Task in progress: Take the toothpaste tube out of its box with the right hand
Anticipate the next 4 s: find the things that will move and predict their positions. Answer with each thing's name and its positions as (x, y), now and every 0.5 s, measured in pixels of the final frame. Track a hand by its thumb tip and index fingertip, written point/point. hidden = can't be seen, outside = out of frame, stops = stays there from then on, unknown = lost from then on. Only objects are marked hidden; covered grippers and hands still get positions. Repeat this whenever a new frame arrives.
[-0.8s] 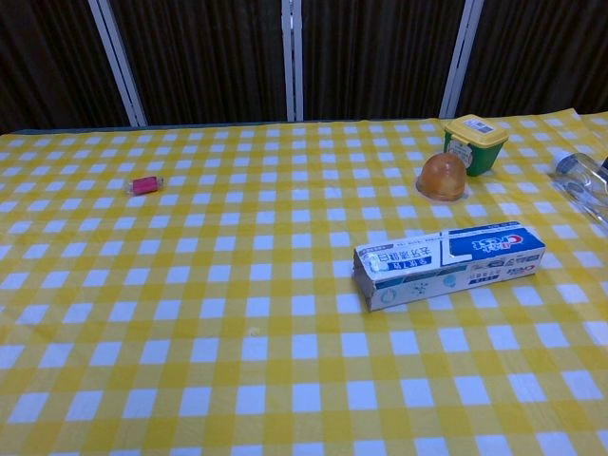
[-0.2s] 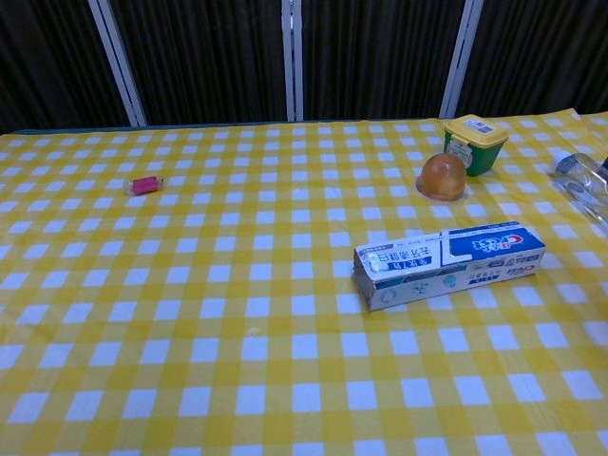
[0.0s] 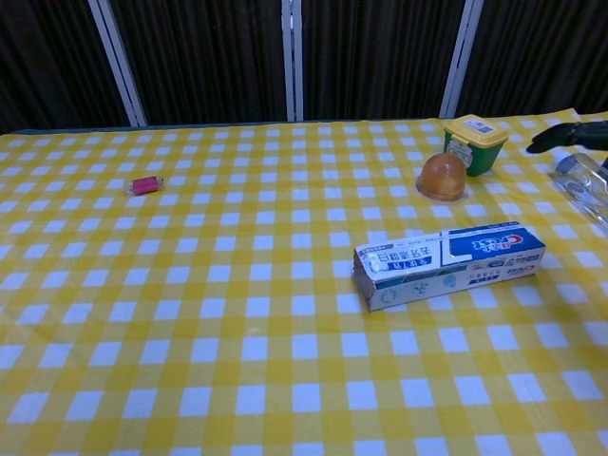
blue and white toothpaste box: (448, 264) (448, 264) (450, 253) (454, 199) (446, 100) (439, 26) (459, 22) (466, 98) (446, 202)
blue and white toothpaste tube: hidden hidden hidden hidden hidden hidden (367, 260) (345, 371) (296, 412)
right robot hand: (606, 220)/(528, 150) (533, 271)/(456, 200) (493, 271)/(441, 218) (492, 207)/(450, 164) outside outside outside (529, 75)/(481, 48) (496, 178)/(447, 121)

